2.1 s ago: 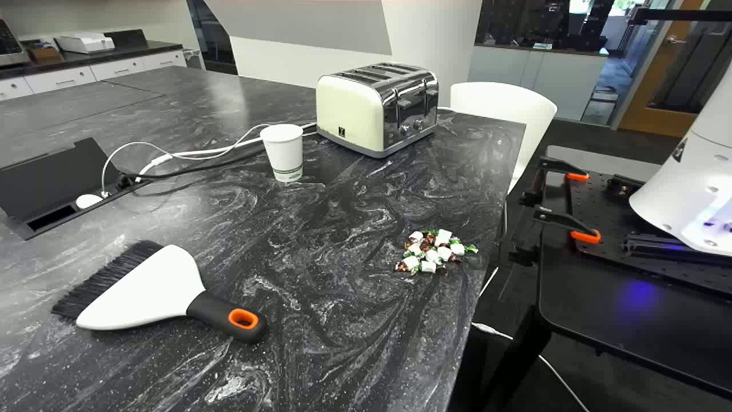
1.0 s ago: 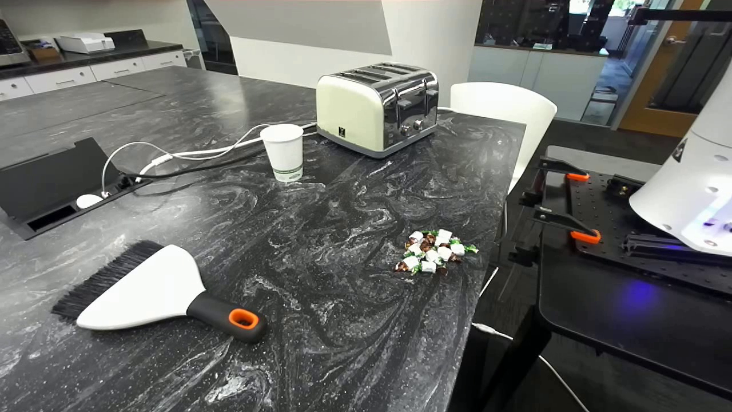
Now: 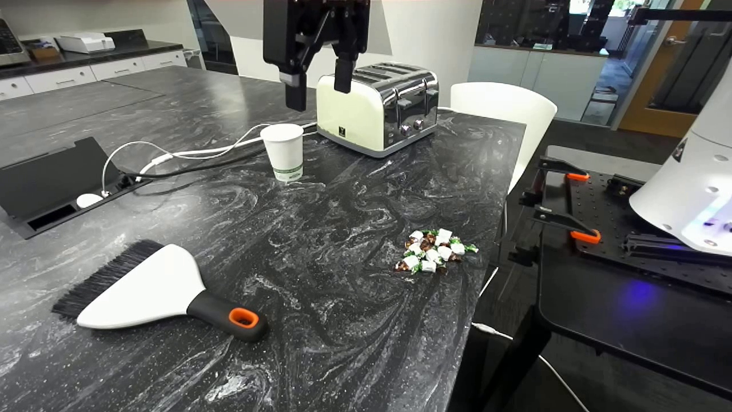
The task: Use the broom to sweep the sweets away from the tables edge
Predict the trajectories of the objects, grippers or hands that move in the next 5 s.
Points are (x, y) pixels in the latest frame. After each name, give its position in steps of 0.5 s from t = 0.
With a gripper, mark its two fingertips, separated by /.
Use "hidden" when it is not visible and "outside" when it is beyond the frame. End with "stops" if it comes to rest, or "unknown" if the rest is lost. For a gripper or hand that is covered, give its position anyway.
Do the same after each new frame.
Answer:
white hand broom with black handle and bristles: (153, 292) (153, 292) (153, 292) (153, 292) (153, 292) (153, 292) (153, 292) (153, 291) (153, 290) (144, 266) (128, 187)
gripper: (340, 92)/(298, 108) (300, 153)/(250, 179) (273, 226)/(219, 269) (253, 254)/(197, 299) (244, 276)/(192, 329) (248, 282)/(202, 337) (249, 279)/(205, 333) (249, 277)/(205, 329) (242, 303)/(221, 328) (223, 274)/(204, 295) (212, 187)/(189, 202)

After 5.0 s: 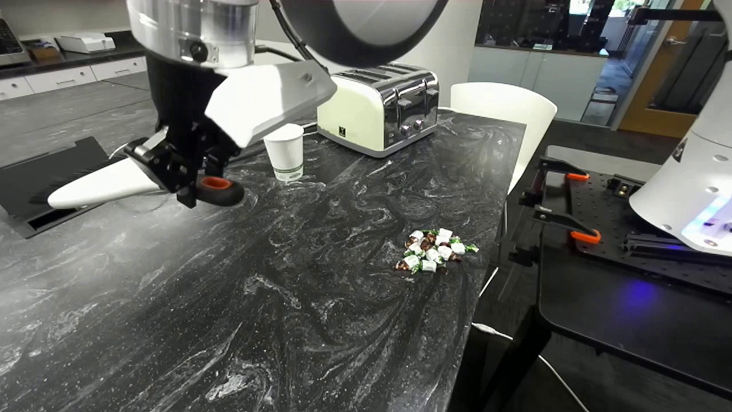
white hand broom with black handle and bristles: (128, 187) (159, 196) (190, 206) (221, 218) (251, 234) (289, 241) (335, 239) (382, 237) (417, 226) (439, 214) (452, 194)
gripper: (212, 187)/(189, 202) (268, 157)/(255, 172) (295, 158)/(288, 173) (298, 159)/(300, 177) (317, 154)/(333, 168) (320, 153)/(340, 165) (314, 145)/(340, 155) (333, 142)/(366, 144) (370, 129)/(398, 125) (378, 132)/(402, 125) (390, 124)/(405, 115)

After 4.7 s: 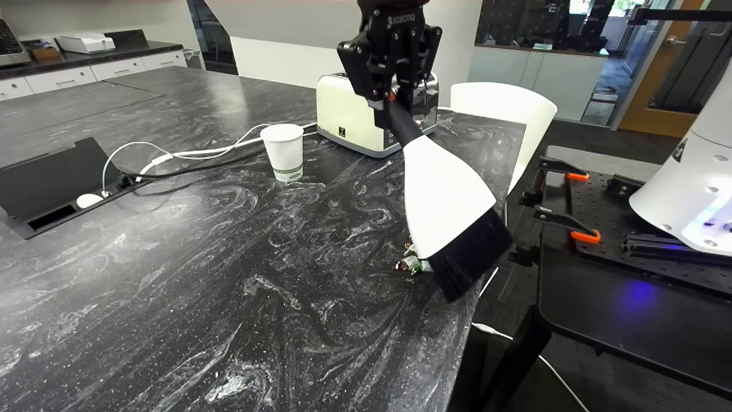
white hand broom with black handle and bristles: (447, 201) (456, 189) (463, 199) (455, 211) (447, 222) (439, 225) (431, 222) (415, 216) (391, 211) (367, 206) (341, 200)
pile of wrapped sweets: (433, 252) (433, 252) (433, 252) (433, 252) (433, 252) (432, 251) (430, 250) (420, 247) (400, 242) (378, 237) (356, 231)
gripper: (384, 127)/(403, 118) (398, 128)/(411, 119) (407, 139)/(419, 129) (408, 152)/(420, 142) (390, 167)/(402, 157) (390, 172)/(401, 162) (377, 169)/(388, 159) (360, 173)/(371, 162) (335, 167)/(346, 157) (309, 163)/(321, 153) (287, 160)/(299, 150)

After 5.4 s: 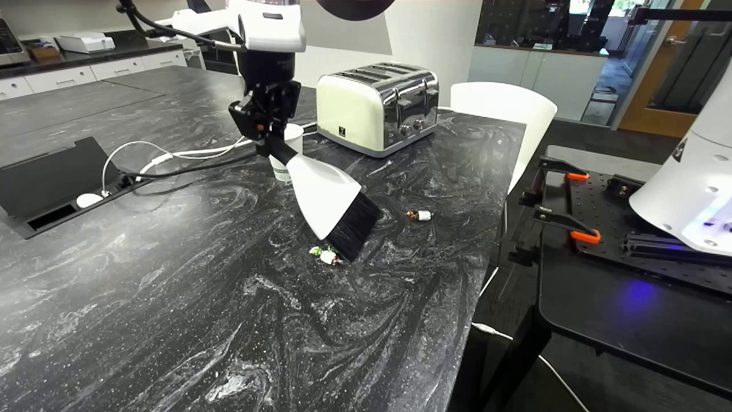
white hand broom with black handle and bristles: (321, 196) (295, 187) (303, 177) (330, 162) (376, 149) (397, 157) (399, 171) (388, 181) (364, 187) (326, 192) (308, 190)
pile of wrapped sweets: (340, 228) (321, 224) stops
gripper: (265, 155)/(278, 145) (238, 146)/(250, 136) (229, 140)/(242, 129) (262, 119)/(273, 107) (315, 109)/(321, 98) (354, 133)/(356, 122) (354, 145)/(355, 134) (345, 157)/(347, 146) (323, 159)/(326, 148) (275, 165)/(280, 153) (237, 175)/(244, 162)

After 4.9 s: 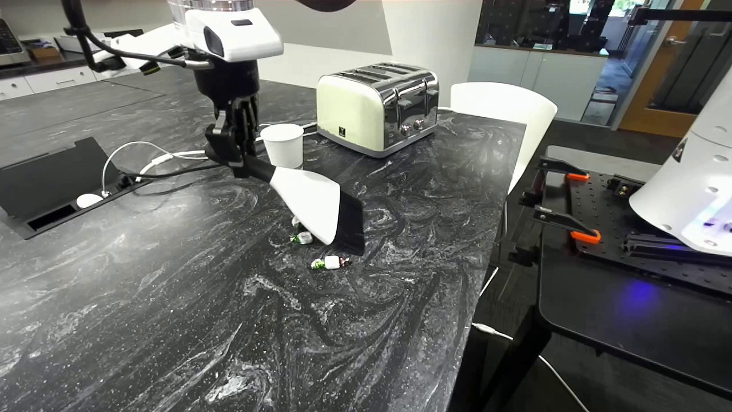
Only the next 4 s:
white hand broom with black handle and bristles: (299, 199) (333, 164) (368, 128) (431, 138) (447, 158) (448, 171) (447, 184) stops
gripper: (243, 175)/(249, 162) (232, 152)/(240, 139) (307, 106)/(307, 93) (389, 126)/(381, 114) (408, 156)/(401, 144) (414, 178)/(406, 165) (410, 187)/(402, 171) (386, 184)/(376, 153) (358, 125)/(360, 102)

